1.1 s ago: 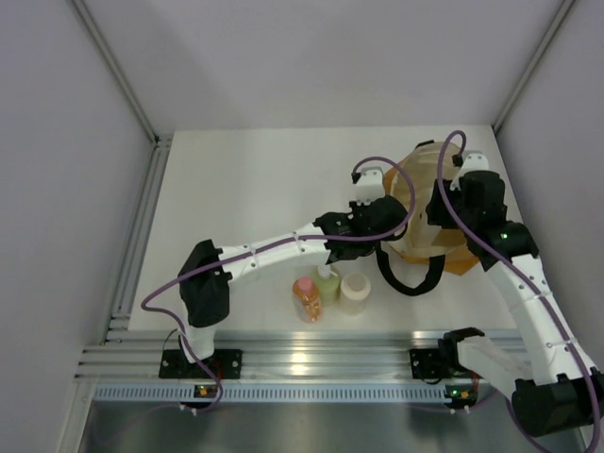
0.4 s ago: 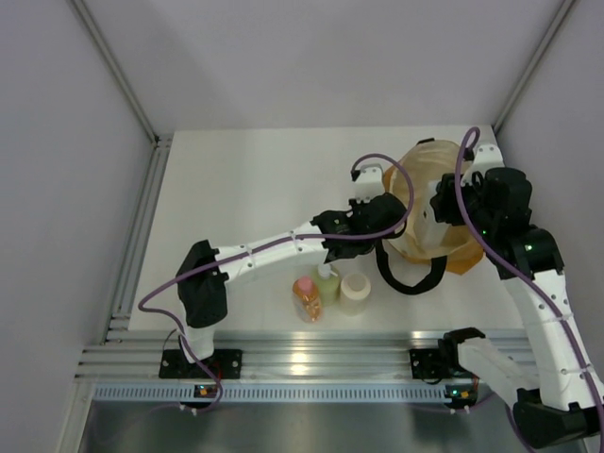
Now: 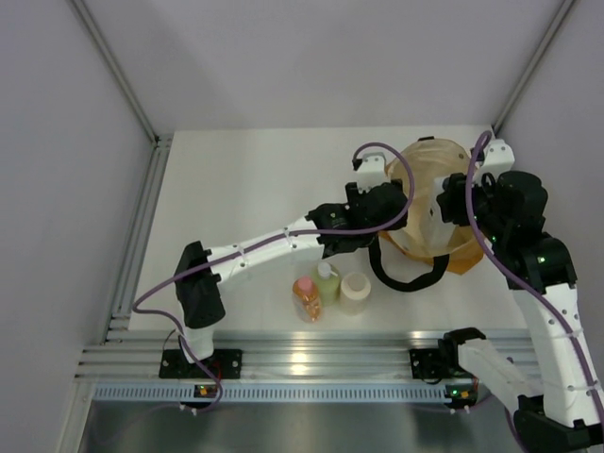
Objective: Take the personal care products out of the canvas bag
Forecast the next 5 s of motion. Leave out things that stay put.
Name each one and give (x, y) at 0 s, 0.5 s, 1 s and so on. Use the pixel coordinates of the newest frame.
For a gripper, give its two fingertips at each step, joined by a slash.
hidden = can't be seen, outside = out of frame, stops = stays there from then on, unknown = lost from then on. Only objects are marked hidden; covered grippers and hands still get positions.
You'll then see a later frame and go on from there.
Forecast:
white bottle with dark cap: (441, 211) (444, 197) (437, 182) (422, 174) (389, 155) (324, 167) (312, 195) (302, 224) (297, 243) (299, 247) (300, 248)
robot's left gripper: (372, 209)/(400, 208) (358, 184)/(398, 180) (270, 154)/(306, 138) (245, 177)/(279, 161) (227, 188)/(261, 171) (203, 191)/(235, 172) (178, 200)/(210, 177) (177, 215)/(209, 193) (178, 218)/(210, 197) (179, 218)/(210, 197) (187, 213)/(220, 196)
robot's right gripper: (442, 196)/(460, 193) (447, 179)/(466, 176) (440, 163)/(459, 158) (425, 150)/(443, 144) (390, 129)/(405, 121) (318, 145)/(330, 135) (300, 206)/(310, 195) (293, 231)/(301, 218) (289, 237)/(297, 225) (288, 240)/(300, 221) (281, 213)/(302, 186)

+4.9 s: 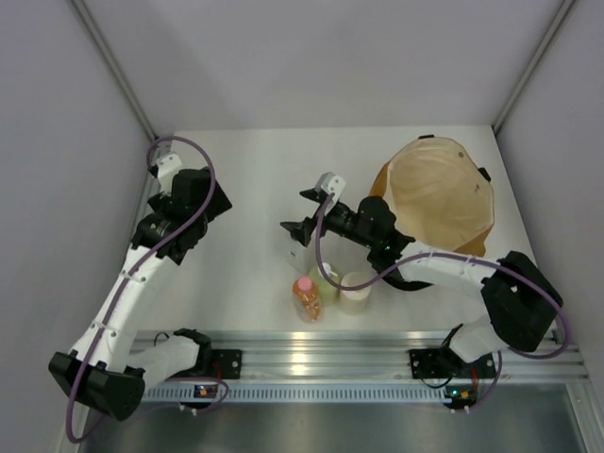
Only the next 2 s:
robot's left gripper: (185, 216)/(217, 198) (184, 199)/(220, 186) (150, 205)/(190, 188) (127, 216)/(169, 197) (127, 219)/(168, 200)
robot's right gripper: (282, 221)/(300, 193) (358, 141)/(399, 134) (469, 198)/(519, 203) (494, 242)/(544, 250) (496, 240)/(547, 249)

